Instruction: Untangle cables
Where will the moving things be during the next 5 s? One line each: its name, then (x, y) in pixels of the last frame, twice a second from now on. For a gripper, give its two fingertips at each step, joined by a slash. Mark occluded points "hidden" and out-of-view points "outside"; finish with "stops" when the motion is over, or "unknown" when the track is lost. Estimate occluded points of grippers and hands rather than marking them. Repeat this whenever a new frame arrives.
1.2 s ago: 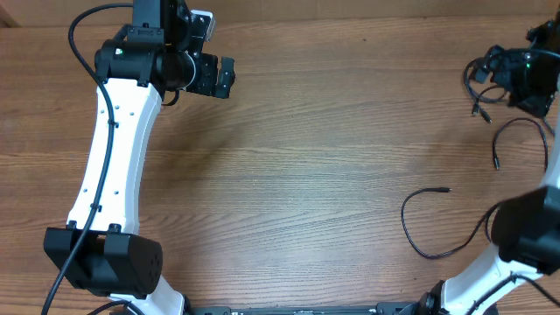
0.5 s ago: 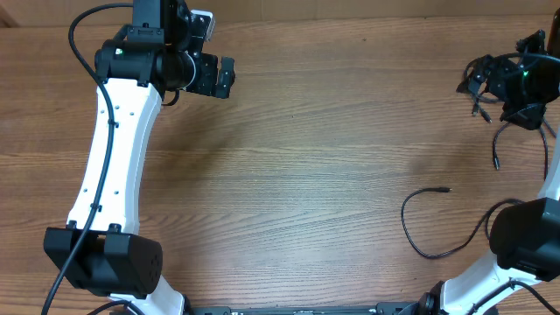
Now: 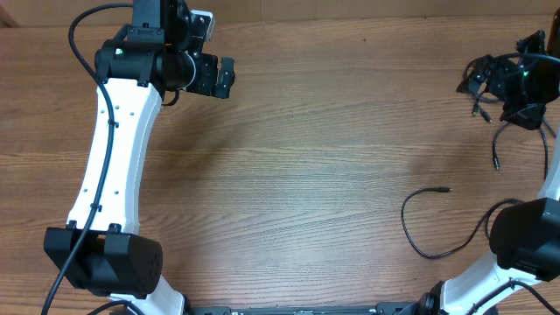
robot's left gripper: (190, 71)/(234, 79) (192, 27)/(241, 43) (178, 75)/(234, 96) (149, 149)/(202, 155) (155, 183)/(200, 181) (156, 184)/(202, 185) stops
robot's right gripper: (460, 90)/(500, 115) (460, 90)/(500, 115) (460, 90)/(500, 115) (460, 90)/(500, 115) (460, 90)/(500, 115) (460, 90)/(500, 115) (460, 90)/(500, 115) (462, 85)/(502, 109) (429, 13)/(480, 12) (393, 117)/(439, 99) (384, 174)/(424, 158)

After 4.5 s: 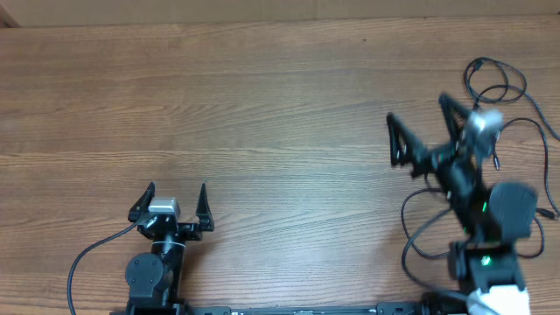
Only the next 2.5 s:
robot's right gripper: (393, 117)/(439, 99) (384, 174)/(424, 158) (385, 185)/(426, 173) stops

